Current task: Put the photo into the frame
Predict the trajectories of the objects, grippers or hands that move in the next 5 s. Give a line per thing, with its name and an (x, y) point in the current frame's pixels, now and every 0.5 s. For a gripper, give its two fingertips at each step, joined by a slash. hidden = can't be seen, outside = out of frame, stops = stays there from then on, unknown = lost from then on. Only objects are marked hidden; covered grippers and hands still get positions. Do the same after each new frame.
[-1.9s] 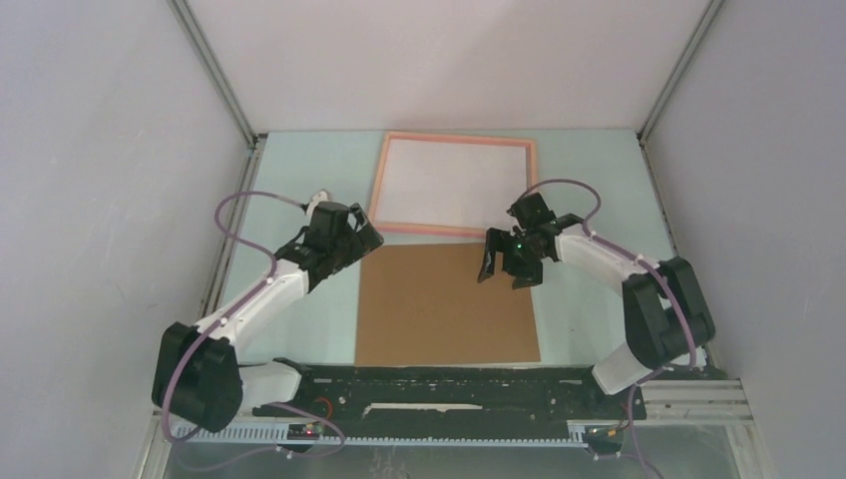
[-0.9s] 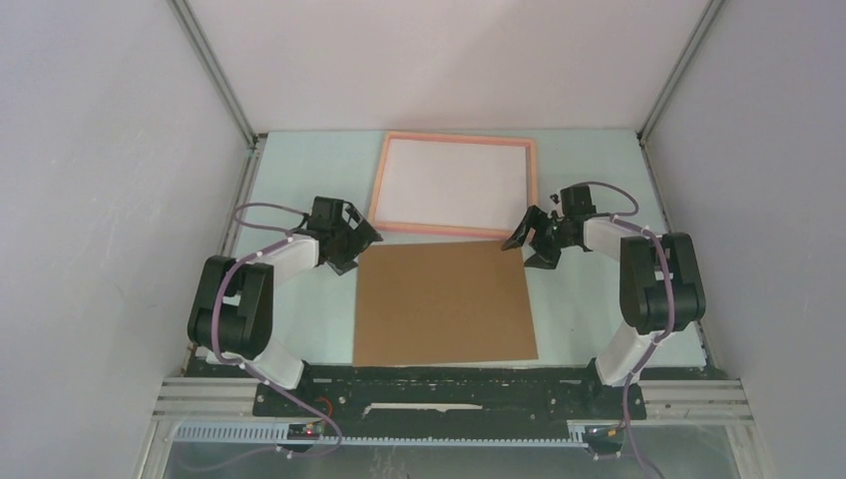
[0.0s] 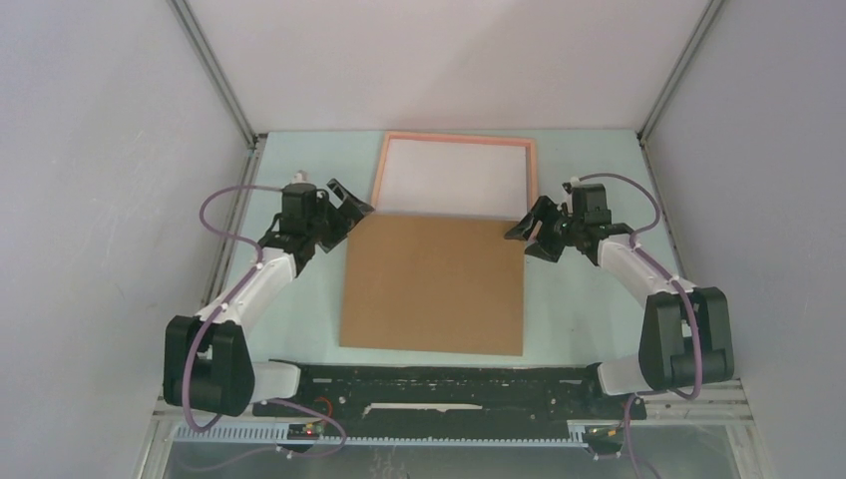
brown backing board: (434, 283) (441, 231) (445, 194) (450, 159) (455, 133) (460, 130) (462, 130) (462, 133) (461, 138) (459, 153) (461, 178)
pink picture frame: (453, 184) (453, 184) (453, 184) (453, 184) (453, 184) (453, 184) (454, 184) (455, 185) (456, 185) (456, 185) (471, 183)
robot's left gripper: (350, 232)/(372, 209) (352, 182)/(373, 157) (350, 139)/(370, 113) (355, 93)/(375, 66) (373, 86)/(391, 58) (380, 84)/(396, 57) (382, 83)/(397, 56) (383, 91)/(397, 66) (378, 104)/(391, 80) (371, 125)/(384, 103) (388, 176)/(403, 156)
robot's right gripper: (505, 235)/(522, 249) (513, 177)/(529, 191) (514, 152)/(532, 168) (528, 106)/(543, 123) (533, 97)/(547, 115) (536, 92)/(550, 110) (536, 93)/(549, 109) (535, 94)/(549, 110) (534, 101)/(549, 116) (528, 124)/(547, 137) (489, 188)/(512, 197)

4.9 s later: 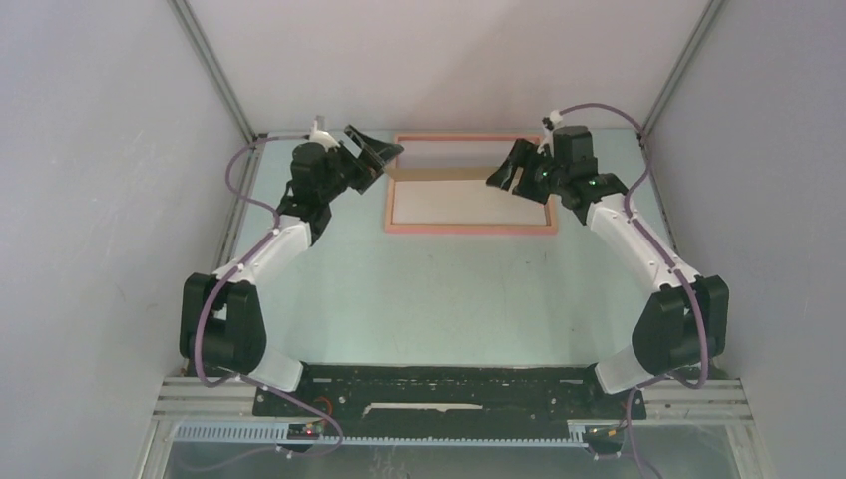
brown backing board: (457, 173) (485, 204) (485, 204) (485, 203) (482, 198) (481, 197) (481, 197) (481, 196) (478, 191) stops
robot's left gripper: (385, 167)/(400, 147) (383, 205)/(401, 185) (366, 205)/(388, 186) (372, 216)/(391, 200) (376, 215)/(392, 199) (379, 214)/(393, 200) (380, 214)/(395, 200) (380, 214)/(394, 199) (381, 213)/(395, 198) (381, 212)/(394, 197) (384, 213)/(390, 205)
robot's right gripper: (491, 181)/(514, 189) (488, 217)/(510, 227) (475, 255)/(492, 270) (465, 248)/(475, 261) (452, 234)/(461, 244) (445, 220)/(460, 231) (473, 245)/(499, 255) (448, 239)/(468, 251) (438, 206)/(457, 219) (436, 227)/(461, 238) (428, 233)/(452, 242)

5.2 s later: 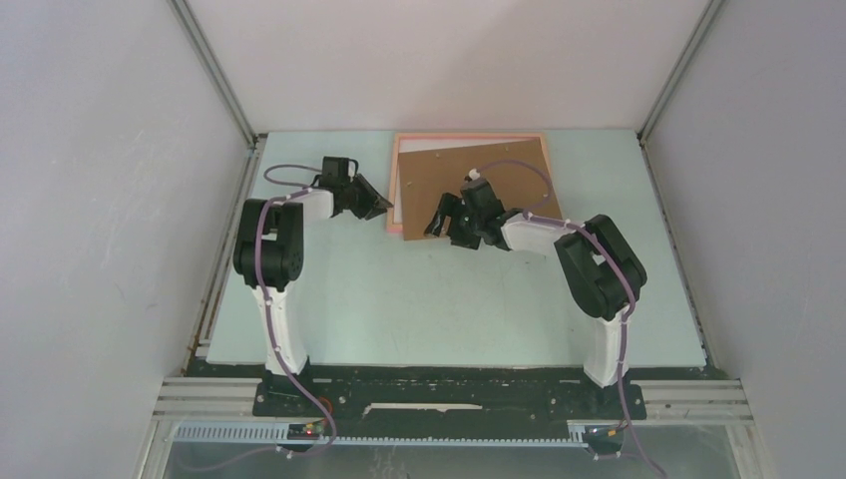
robot's right gripper: (428, 231)/(452, 240) (425, 198)/(447, 208) (468, 213)/(495, 223) (444, 229)/(470, 237) (423, 221)/(447, 231) (425, 201)/(448, 213) (437, 205)/(461, 216) (444, 207)/(467, 218) (444, 208)/(467, 219) (445, 210)/(468, 221) (440, 203)/(463, 214)

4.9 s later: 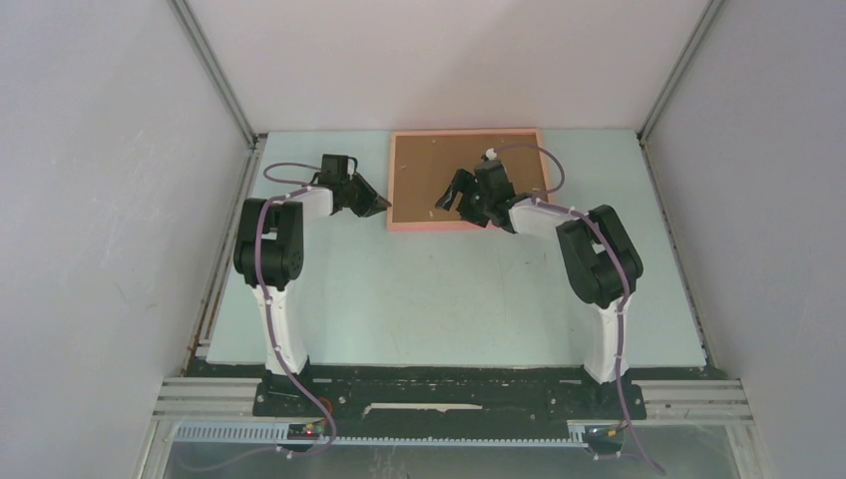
robot's right gripper: (440, 204)/(463, 215) (441, 196)/(466, 206) (536, 159)/(559, 176) (539, 190)/(559, 203) (535, 195)/(553, 201) (534, 189)/(552, 194) (541, 189)/(551, 192) (530, 183)/(549, 191) (531, 188)/(549, 194) stops

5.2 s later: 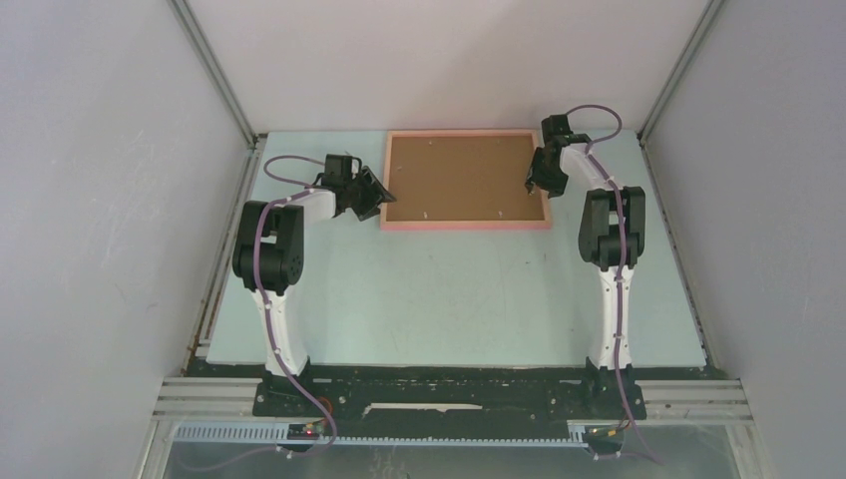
brown backing board: (464, 177) (463, 177) (462, 193) (463, 219) (459, 225) (458, 228) (456, 241) (447, 264) (443, 277) (440, 272) (434, 263)
pink picture frame: (464, 179) (463, 179) (462, 194) (463, 220) (459, 226) (458, 229) (456, 242) (447, 266) (443, 278) (440, 273) (434, 265)
robot's left gripper: (382, 211)/(395, 199) (381, 210)/(394, 199) (379, 213)/(391, 202) (374, 259)/(398, 246) (369, 244)/(398, 231) (388, 271)/(412, 253) (384, 279)/(411, 266) (360, 257)/(391, 244) (356, 259)/(387, 245) (360, 268)/(388, 253) (363, 265)/(390, 250)
robot's right gripper: (531, 192)/(547, 197) (543, 197)/(544, 197) (535, 211)/(543, 214) (537, 244)/(551, 249) (516, 247)/(548, 255) (524, 277)/(552, 293) (518, 278)/(523, 286) (525, 261)/(525, 261) (522, 255)/(539, 260) (507, 249)/(514, 254) (499, 231)/(519, 242)

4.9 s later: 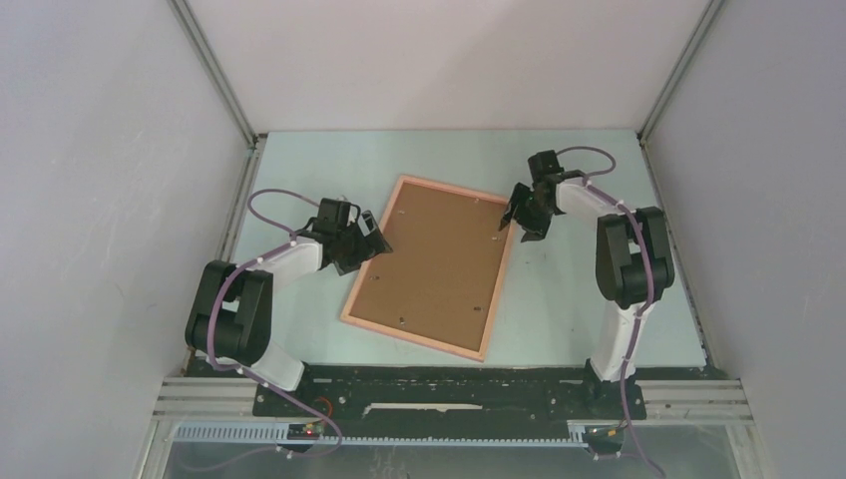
brown backing board: (434, 263) (434, 263) (434, 263) (434, 263) (434, 263) (434, 263) (434, 263) (434, 263) (450, 253) stops
pink picture frame: (434, 265) (434, 265) (434, 265) (434, 265) (434, 265) (434, 265) (434, 265) (434, 265) (450, 254) stops
robot's left gripper: (363, 265)/(390, 250) (363, 262)/(390, 246) (364, 260)/(391, 245) (364, 260)/(391, 245) (364, 260)/(391, 245) (364, 260)/(390, 245) (363, 261)/(390, 245) (366, 256)/(385, 233) (385, 273)/(407, 253) (377, 281)/(402, 263) (378, 279)/(403, 261)
robot's right gripper: (501, 229)/(521, 239) (497, 234)/(515, 246) (501, 240)/(512, 248) (503, 241)/(517, 248) (494, 238)/(512, 245) (502, 243)/(511, 246) (495, 240)/(515, 244) (491, 253)/(507, 256) (490, 216)/(508, 217) (510, 255)/(535, 257) (510, 267)/(534, 271)

